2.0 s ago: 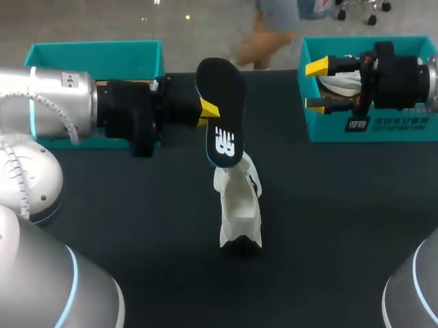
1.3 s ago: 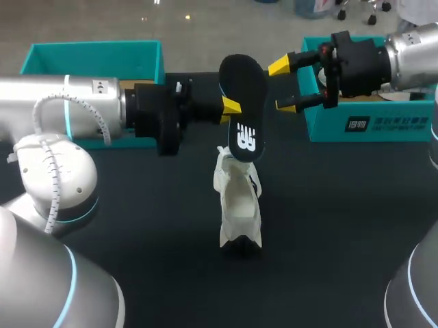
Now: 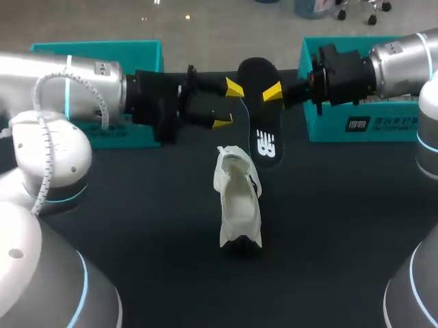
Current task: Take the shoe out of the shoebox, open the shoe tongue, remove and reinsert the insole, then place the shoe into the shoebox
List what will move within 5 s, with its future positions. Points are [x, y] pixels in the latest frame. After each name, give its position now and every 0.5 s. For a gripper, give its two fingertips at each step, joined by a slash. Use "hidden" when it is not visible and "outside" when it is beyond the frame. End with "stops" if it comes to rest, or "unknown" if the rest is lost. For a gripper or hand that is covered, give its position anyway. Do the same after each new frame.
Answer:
black and blue insole: [261, 111] [258, 120] [255, 131] [253, 132] [251, 131] [249, 128] [250, 127] [251, 126] [253, 126] [255, 127] [259, 119]
robot's left gripper: [242, 96]/[234, 115] [234, 88]/[211, 121] [241, 86]/[208, 115] [253, 83]/[215, 106] [262, 85]/[218, 95] [269, 82]/[224, 85] [272, 81]/[227, 83] [270, 76]/[225, 84] [253, 79]/[210, 95] [238, 80]/[200, 99] [229, 77]/[199, 101]
robot's right gripper: [263, 97]/[263, 99] [260, 107]/[260, 108] [256, 117]/[257, 119] [253, 118]/[254, 120] [252, 118]/[252, 119] [250, 116]/[250, 117] [250, 114]/[251, 116] [251, 113]/[252, 115] [254, 112]/[255, 113] [256, 114]/[256, 116] [258, 109]/[258, 111]

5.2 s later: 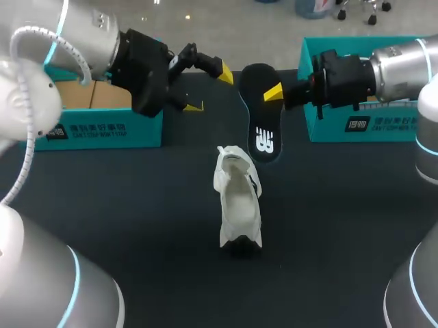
black and blue insole: [262, 112] [263, 109] [257, 109] [252, 110] [249, 113] [248, 119] [247, 124] [244, 126] [242, 129] stops
robot's left gripper: [229, 80]/[202, 104] [225, 80]/[212, 109] [229, 84]/[227, 104] [236, 88]/[236, 100] [242, 89]/[242, 97] [243, 94]/[243, 97] [242, 105]/[242, 107] [236, 110]/[236, 113] stops
robot's right gripper: [263, 100]/[264, 102] [265, 96]/[266, 98] [260, 96]/[260, 97] [254, 98]/[254, 100] [250, 99]/[251, 101] [249, 97]/[249, 102] [266, 92]/[269, 119] [297, 109]/[307, 135] [306, 110]/[319, 136] [310, 116]/[323, 142] [335, 139]/[348, 163]

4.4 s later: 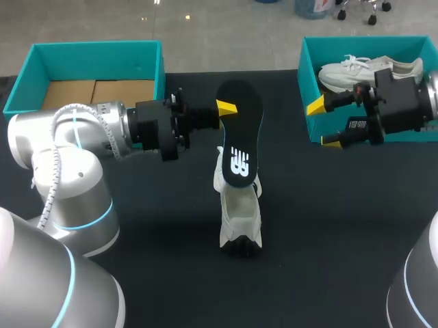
black and blue insole: [240, 131] [240, 131] [240, 131] [239, 137] [234, 152] [227, 159] [229, 169] [230, 188] [221, 199] [211, 202] [213, 200]
robot's left gripper: [235, 110]/[235, 113] [235, 110]/[235, 113] [235, 110]/[235, 113] [239, 115]/[239, 118] [237, 142]/[237, 145] [233, 152]/[233, 155] [234, 163]/[234, 167] [235, 191]/[234, 194] [217, 199]/[217, 202] [213, 198]/[213, 201] [217, 196]/[216, 198]
robot's right gripper: [307, 112]/[320, 139] [330, 136]/[343, 160] [348, 149]/[359, 173] stops

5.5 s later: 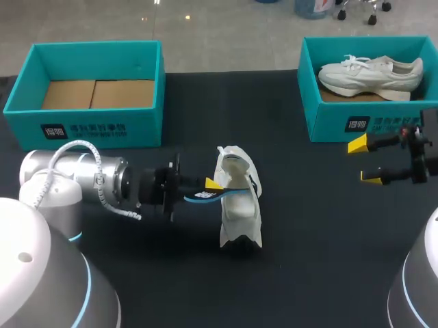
black and blue insole: [216, 194] [219, 197] [220, 197] [222, 198] [224, 199] [226, 199] [224, 200] [222, 201] [226, 199] [230, 198] [232, 198]
robot's left gripper: [222, 191]/[222, 194] [223, 195]/[223, 198] [227, 193]/[226, 196] [227, 196]/[227, 199] [228, 198]/[228, 201] [230, 198]/[230, 201] [230, 198]/[230, 201] [228, 197]/[227, 200] [231, 196]/[230, 199] [232, 196]/[232, 198] [235, 195]/[235, 199]

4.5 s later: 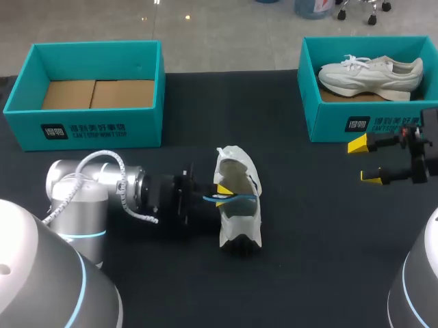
black and blue insole: [230, 198] [232, 198] [233, 199] [235, 199] [235, 202] [236, 204] [237, 194] [237, 197] [237, 194] [238, 192] [238, 190]
robot's left gripper: [232, 196]/[232, 198] [235, 195]/[235, 199] [235, 193]/[234, 203] [235, 197]/[235, 199] [237, 194]/[236, 202] [235, 195]/[234, 207] [235, 198]/[235, 201] [237, 191]/[235, 206] [236, 200]/[236, 202] [238, 196]/[238, 198] [238, 191]/[236, 206]

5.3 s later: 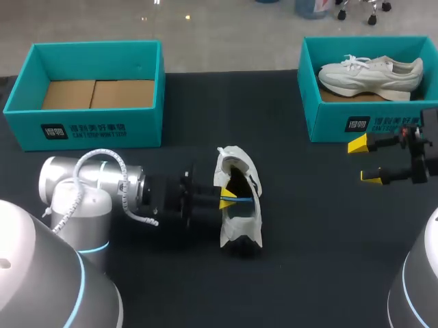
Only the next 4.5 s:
robot's left gripper: [235, 200]/[235, 202] [239, 191]/[239, 196] [236, 199]/[236, 202] [239, 195]/[239, 197] [242, 190]/[241, 206] [239, 202]/[239, 204] [244, 200]/[243, 206] [238, 190]/[235, 207] [234, 199]/[234, 199] [227, 193]/[227, 193]

